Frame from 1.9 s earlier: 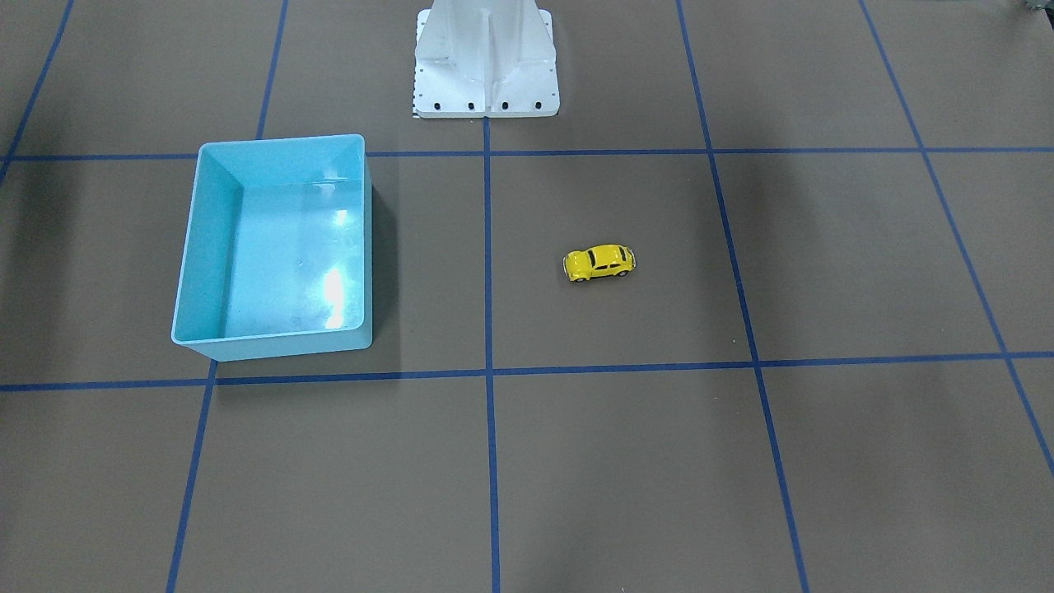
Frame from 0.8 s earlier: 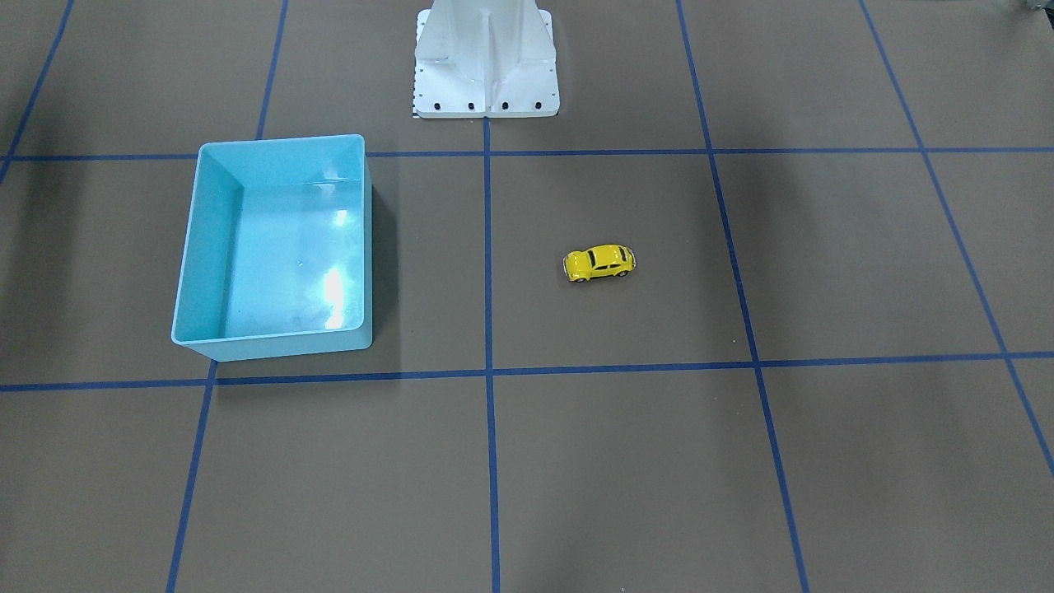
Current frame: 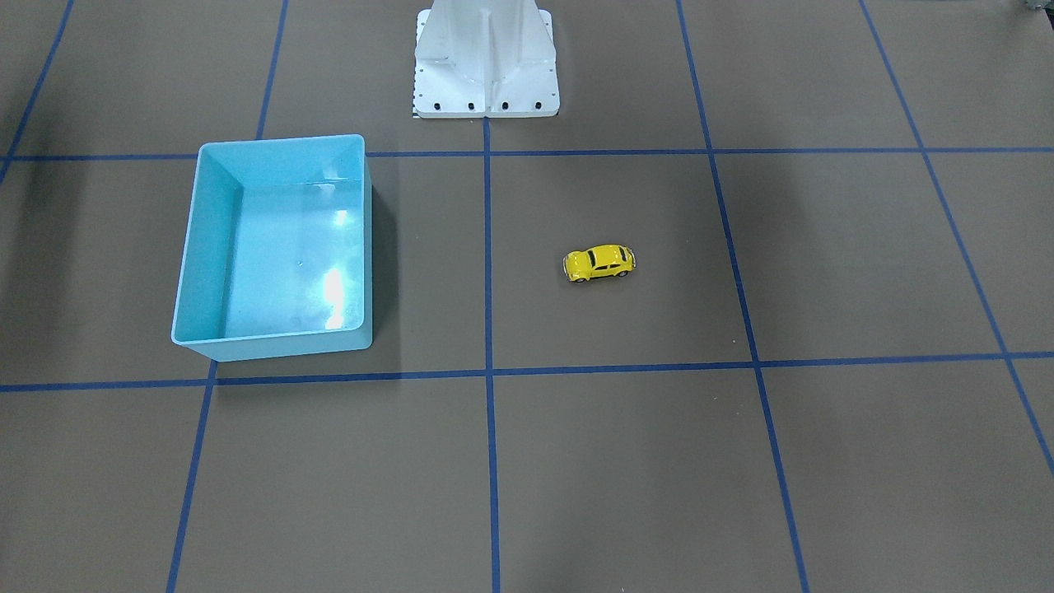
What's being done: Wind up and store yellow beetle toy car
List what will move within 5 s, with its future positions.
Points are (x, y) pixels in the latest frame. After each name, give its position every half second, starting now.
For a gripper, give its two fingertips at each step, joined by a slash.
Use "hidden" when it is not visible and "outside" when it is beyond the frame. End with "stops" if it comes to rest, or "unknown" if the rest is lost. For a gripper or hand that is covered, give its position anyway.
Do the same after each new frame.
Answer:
robot's left gripper: outside (985, 232)/(915, 210) (810, 228)/(757, 183) (746, 225)/(713, 172) (684, 212)/(666, 161) (639, 225)/(628, 175) (604, 260)/(594, 209) (592, 274)/(583, 225) (590, 285)/(581, 236) (591, 289)/(582, 243) (590, 285)/(583, 251)

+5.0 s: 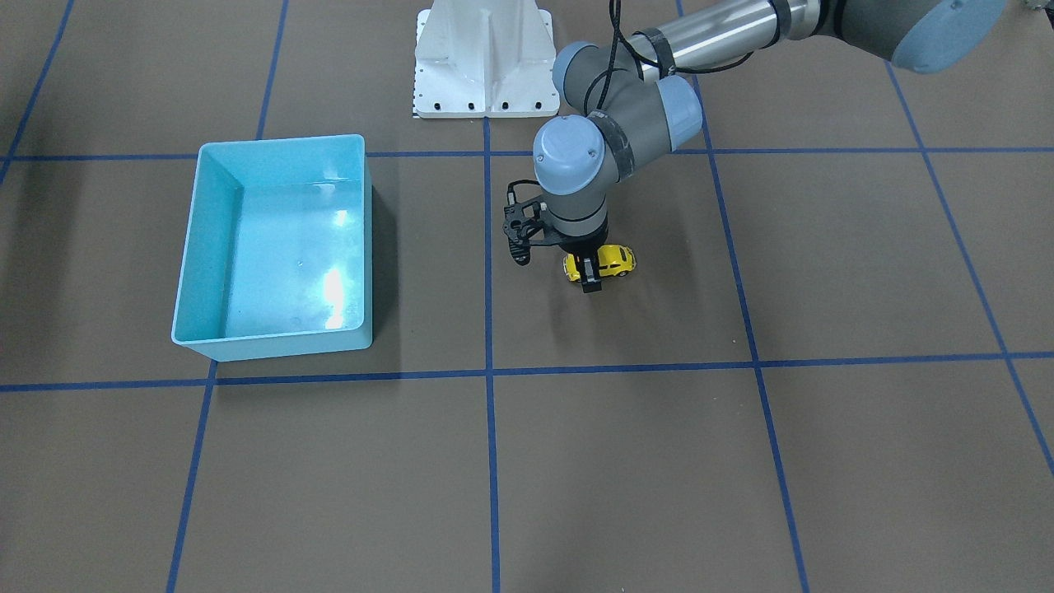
yellow beetle toy car: (599, 262) (605, 258) (610, 253) (616, 249) (617, 251) (617, 253) (619, 252) (623, 249) (631, 249) (638, 248) (645, 248)
robot's left gripper: (590, 285)/(583, 251) (591, 277)/(587, 251) (604, 262)/(600, 236) (604, 265)/(601, 239) (601, 265)/(600, 239) (601, 266)/(601, 240) (604, 269)/(603, 244) (608, 264)/(607, 239) (617, 264)/(616, 238) (625, 265)/(623, 239) (635, 264)/(633, 238)

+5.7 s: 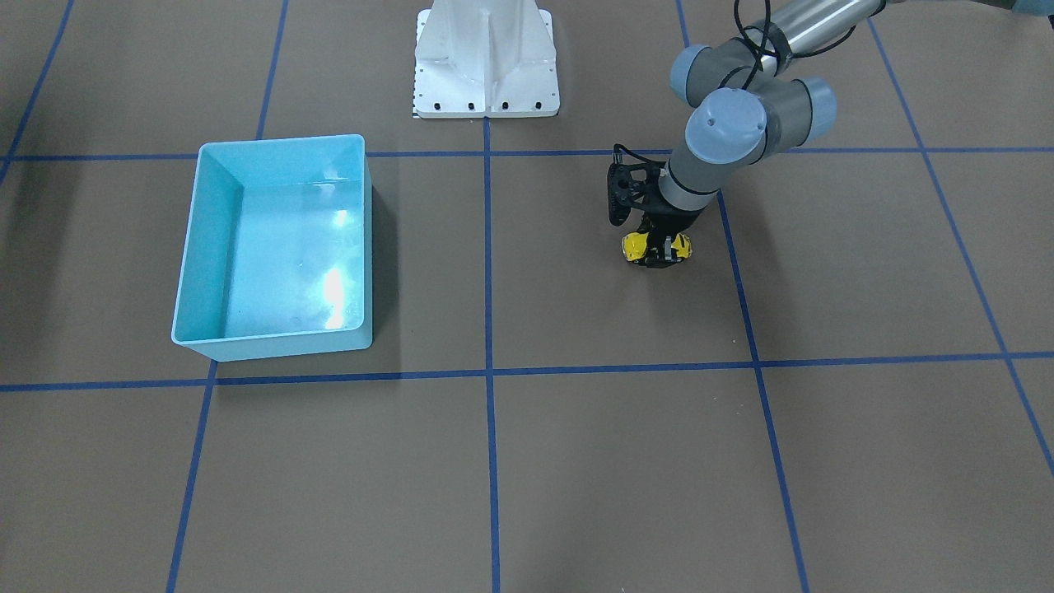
yellow beetle toy car: (655, 247) (662, 247) (668, 247) (675, 247) (684, 247) (632, 251) (529, 259) (477, 263) (433, 266) (417, 267) (417, 267)
robot's left gripper: (643, 263)/(641, 237) (646, 263)/(644, 237) (658, 264)/(656, 238) (661, 263)/(659, 237) (667, 264)/(664, 238) (684, 267)/(679, 226) (690, 268)/(684, 220) (727, 268)/(716, 220) (814, 274)/(791, 223) (924, 282)/(878, 236) (1033, 274)/(968, 242)

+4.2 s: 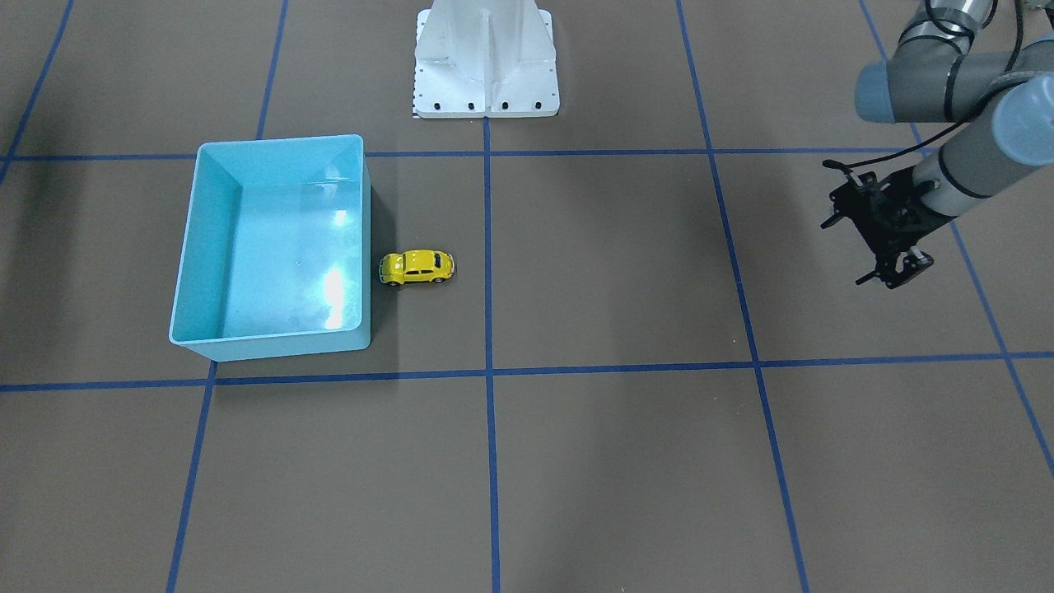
robot's left gripper: (856, 280)/(825, 229) (960, 280)/(907, 239) outside/(1005, 240) outside outside outside outside stops
robot's right gripper: outside outside outside (98, 248)/(17, 289) (247, 204)/(186, 252) (359, 178)/(325, 231) (439, 229)/(423, 279) (443, 230)/(439, 279) (425, 229)/(427, 277) (415, 231)/(419, 277) (413, 237)/(416, 278)

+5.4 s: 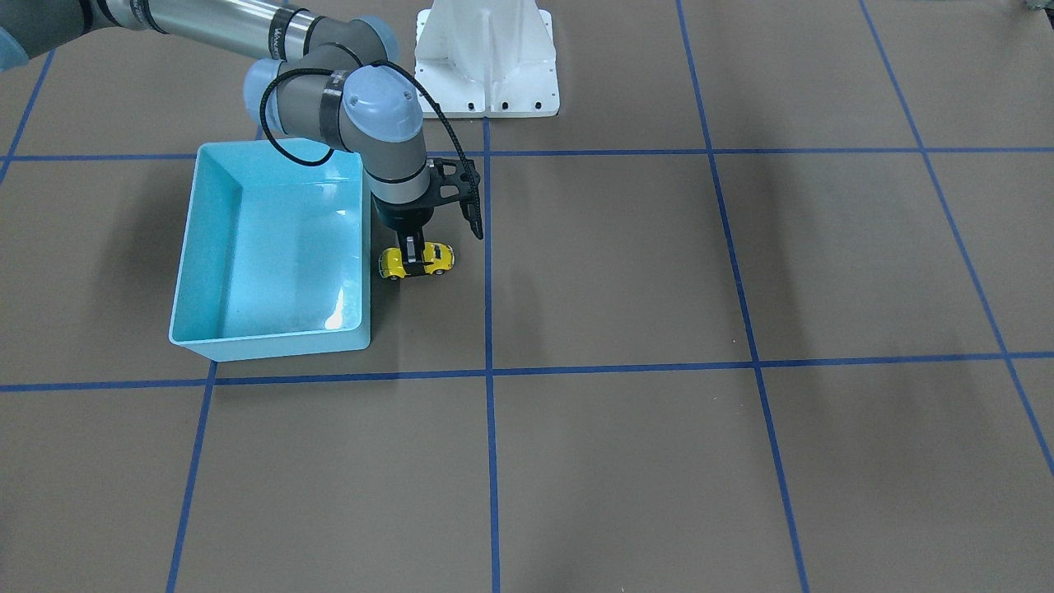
yellow beetle toy car: (417, 260) (374, 223) (332, 190) (280, 234) (283, 250) (288, 260) stops
robot's right gripper: (415, 249)/(417, 271) (408, 191)/(409, 215) (330, 177)/(329, 203) (280, 220)/(279, 245) (283, 246)/(283, 270) (277, 218)/(277, 268) (150, 213)/(125, 271) outside outside outside outside

